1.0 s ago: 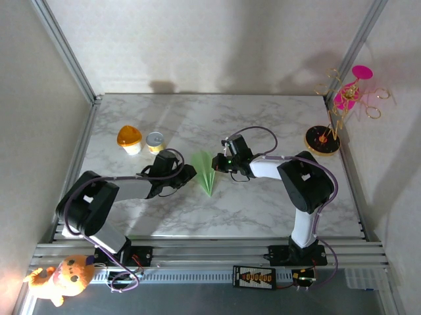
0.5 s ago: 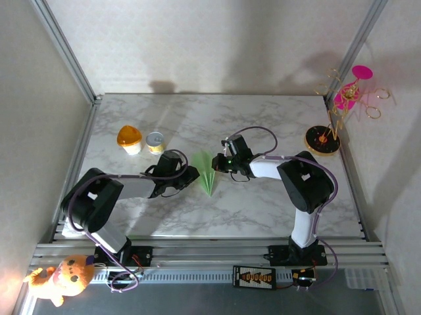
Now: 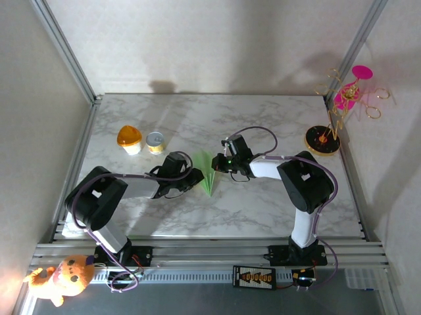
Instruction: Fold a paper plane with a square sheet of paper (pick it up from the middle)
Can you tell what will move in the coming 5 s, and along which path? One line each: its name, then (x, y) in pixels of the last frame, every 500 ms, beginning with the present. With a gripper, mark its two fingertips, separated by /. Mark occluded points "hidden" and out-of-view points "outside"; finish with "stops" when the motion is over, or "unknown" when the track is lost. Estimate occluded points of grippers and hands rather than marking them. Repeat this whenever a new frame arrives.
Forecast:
green paper plane: (205, 171) (205, 172) (205, 173) (205, 173) (205, 173) (205, 171) (205, 169) (207, 150) (208, 144) stops
robot's left gripper: (200, 180)/(203, 177) (205, 181)/(210, 178) (206, 178)/(211, 176) (204, 178)/(212, 175) (203, 179)/(209, 176) (204, 177)/(207, 176) (206, 174)/(206, 174) (208, 150)/(208, 150) (210, 147)/(210, 147) (207, 148)/(209, 148) (204, 149)/(210, 149)
robot's right gripper: (213, 165)/(213, 165) (213, 165)/(213, 165) (211, 166)/(212, 166) (210, 165)/(211, 165) (210, 165)/(211, 165) (211, 165)/(211, 165) (210, 161)/(217, 163) (246, 148)/(261, 154) (250, 149)/(265, 156) (250, 150)/(265, 157) (248, 151)/(263, 158)

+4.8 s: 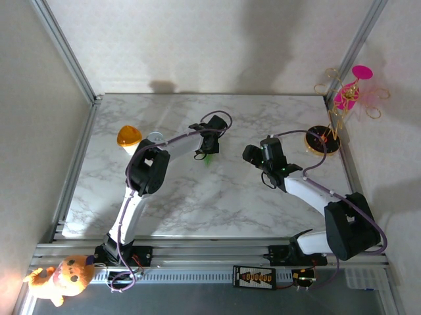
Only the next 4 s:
robot's left gripper: (205, 149)/(209, 149) (204, 149)/(211, 149) (203, 148)/(213, 148) (203, 148)/(213, 148) (198, 137)/(213, 136) (153, 131)/(177, 123) (101, 169)/(122, 155) (108, 164)/(131, 155) (115, 156)/(138, 150)
robot's right gripper: (248, 151)/(264, 158) (247, 152)/(262, 159) (246, 152)/(261, 159) (246, 153)/(260, 160) (247, 149)/(263, 157) (268, 129)/(291, 138) (296, 154)/(319, 163) (285, 151)/(308, 155) (281, 152)/(304, 155)

